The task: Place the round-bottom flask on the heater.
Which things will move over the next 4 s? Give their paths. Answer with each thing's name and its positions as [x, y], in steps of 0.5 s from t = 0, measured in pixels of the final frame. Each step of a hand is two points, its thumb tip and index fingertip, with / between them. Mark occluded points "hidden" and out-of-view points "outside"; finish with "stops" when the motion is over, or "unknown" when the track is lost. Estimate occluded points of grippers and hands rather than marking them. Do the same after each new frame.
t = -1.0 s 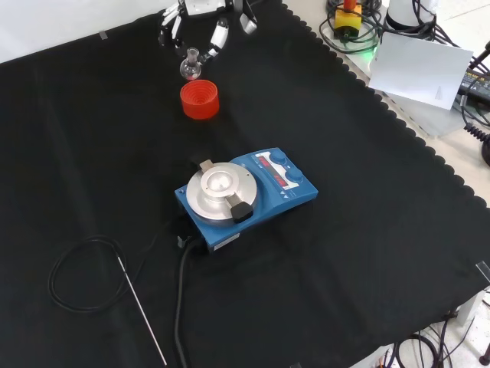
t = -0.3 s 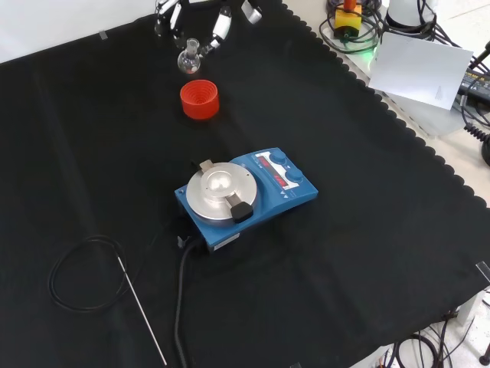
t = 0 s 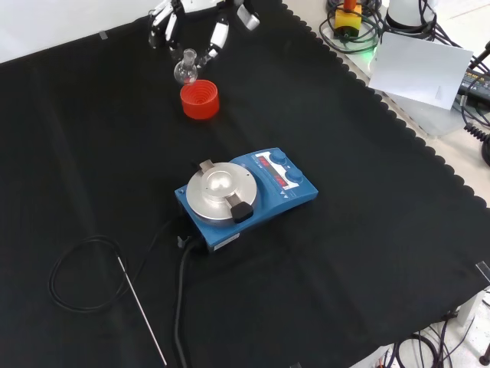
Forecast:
clear round-bottom flask: [186, 68] [191, 93] [190, 125] [210, 154] [216, 163] [218, 169] [219, 173] stops
robot hand: [198, 64]/[178, 58] [204, 88]/[181, 83] [203, 120]/[178, 115] [224, 149]/[198, 146] [229, 157]/[204, 155] [232, 161]/[206, 161] [232, 165]/[207, 166] [231, 166]/[207, 168] [230, 165]/[199, 168]

